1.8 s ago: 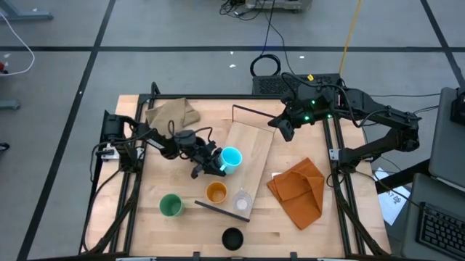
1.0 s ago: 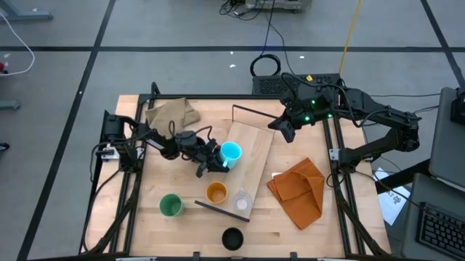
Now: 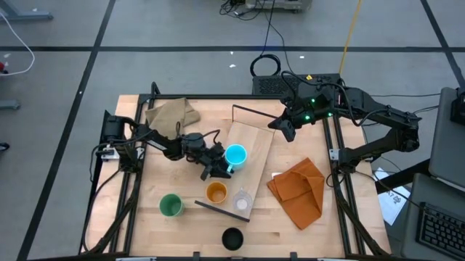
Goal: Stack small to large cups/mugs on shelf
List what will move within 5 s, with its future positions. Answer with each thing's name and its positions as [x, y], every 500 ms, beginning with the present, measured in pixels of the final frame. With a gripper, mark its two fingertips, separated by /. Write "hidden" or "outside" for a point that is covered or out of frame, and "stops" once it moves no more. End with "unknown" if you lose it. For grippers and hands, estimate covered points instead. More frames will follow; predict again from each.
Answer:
robot's left gripper: [233, 174]/[231, 179] [231, 177]/[229, 181] [230, 178]/[227, 181] [228, 179]/[225, 182] [228, 173]/[225, 176] [226, 172]/[223, 175] [219, 164]/[217, 167] [221, 157]/[220, 160] [218, 146]/[217, 147] [207, 135]/[207, 135] [199, 136]/[199, 136]
robot's right gripper: [268, 126]/[268, 126] [268, 127]/[268, 127] [268, 127]/[268, 127] [268, 127]/[268, 127] [268, 127]/[268, 127] [269, 128]/[269, 128] [269, 127]/[269, 127] [270, 132]/[270, 132] [266, 146]/[266, 146] [259, 151]/[259, 151] [254, 148]/[254, 148]

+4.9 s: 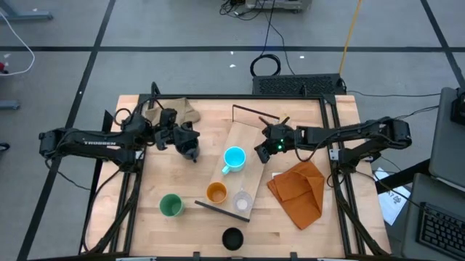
robot's left gripper: [200, 135]/[200, 135] [197, 135]/[196, 135] [194, 135]/[194, 135] [194, 137]/[194, 137] [194, 137]/[194, 137] [193, 138]/[193, 138] [193, 138]/[193, 138] [196, 140]/[196, 140] [198, 128]/[198, 128] [175, 112]/[174, 112] [171, 117]/[165, 119]
robot's right gripper: [254, 148]/[254, 148] [248, 150]/[248, 150] [244, 152]/[244, 152] [242, 152]/[242, 152] [242, 155]/[242, 155] [240, 159]/[240, 159] [241, 163]/[241, 163] [243, 160]/[243, 160] [248, 132]/[248, 132] [263, 117]/[263, 113] [269, 120]/[266, 117]

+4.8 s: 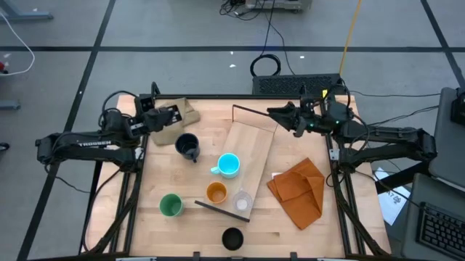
robot's left gripper: [174, 113]/[170, 114] [179, 122]/[174, 123] [178, 115]/[175, 118] [184, 131]/[186, 133] [177, 134]/[181, 136] [190, 146]/[193, 148] [187, 139]/[190, 142] [189, 148]/[192, 150] [185, 150]/[187, 153] [184, 153]/[185, 157] [181, 159]/[182, 163]
robot's right gripper: [269, 113]/[267, 110] [270, 126]/[267, 122] [280, 135]/[273, 130] [279, 137]/[273, 132] [277, 146]/[272, 141] [281, 158]/[274, 152] stops

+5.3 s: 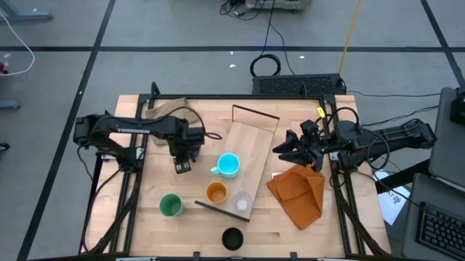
large dark blue mug: [187, 147] [187, 147] [189, 143] [190, 139] stops
robot's left gripper: [182, 159]/[183, 162] [184, 148]/[185, 151] [181, 154]/[182, 158] [186, 150]/[187, 154] [186, 144]/[187, 148] [186, 142]/[187, 146] [193, 136]/[194, 139] [191, 140]/[192, 143] [191, 143]/[194, 148] [189, 149]/[192, 154] [188, 143]/[189, 148]

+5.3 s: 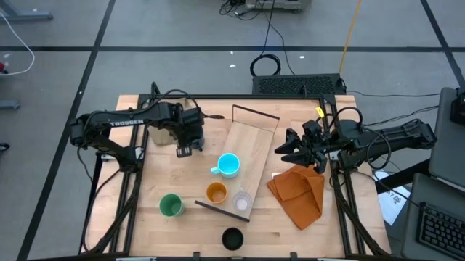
large dark blue mug: [192, 136] [192, 136] [192, 136] [194, 135] [199, 132] [205, 128] [213, 131] [225, 145] [231, 160] [238, 167] [239, 169]
robot's left gripper: [189, 138]/[189, 144] [190, 137]/[191, 143] [191, 141]/[192, 146] [193, 142]/[194, 148] [189, 141]/[189, 142] [197, 134]/[197, 135] [209, 136]/[210, 136] [223, 147]/[223, 147] [227, 164]/[227, 165] [232, 173]/[232, 173] [234, 172]/[234, 173]
robot's right gripper: [281, 157]/[275, 152] [281, 157]/[275, 152] [281, 157]/[275, 152] [281, 157]/[275, 152] [281, 157]/[275, 152] [271, 152]/[269, 147] [266, 143]/[266, 137] [256, 146]/[255, 139] [262, 157]/[255, 152] [259, 166]/[252, 164] [259, 170]/[251, 170]

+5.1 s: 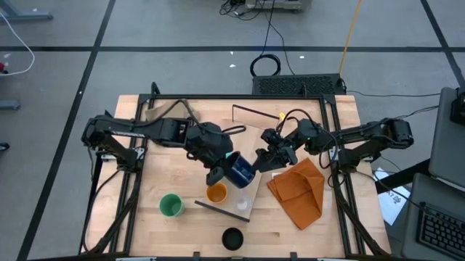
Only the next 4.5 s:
large dark blue mug: [239, 170] [240, 168] [241, 167] [244, 172] [244, 172] [244, 168] [246, 162] [254, 151] [263, 149] [269, 162]
robot's left gripper: [234, 174]/[234, 175] [235, 175]/[235, 176] [238, 172]/[238, 173] [240, 174]/[240, 175] [242, 175]/[242, 176] [246, 172]/[245, 175] [242, 144]/[241, 147] [229, 122]/[227, 125] [222, 114]/[221, 117] [222, 112]/[220, 114]
robot's right gripper: [259, 170]/[251, 170] [257, 170]/[249, 169] [257, 172]/[249, 171] [254, 180]/[251, 179] [252, 181]/[252, 180] [251, 180]/[251, 180] [255, 177]/[255, 177] [257, 175]/[257, 175] [268, 170]/[268, 170] [278, 190]/[277, 190]

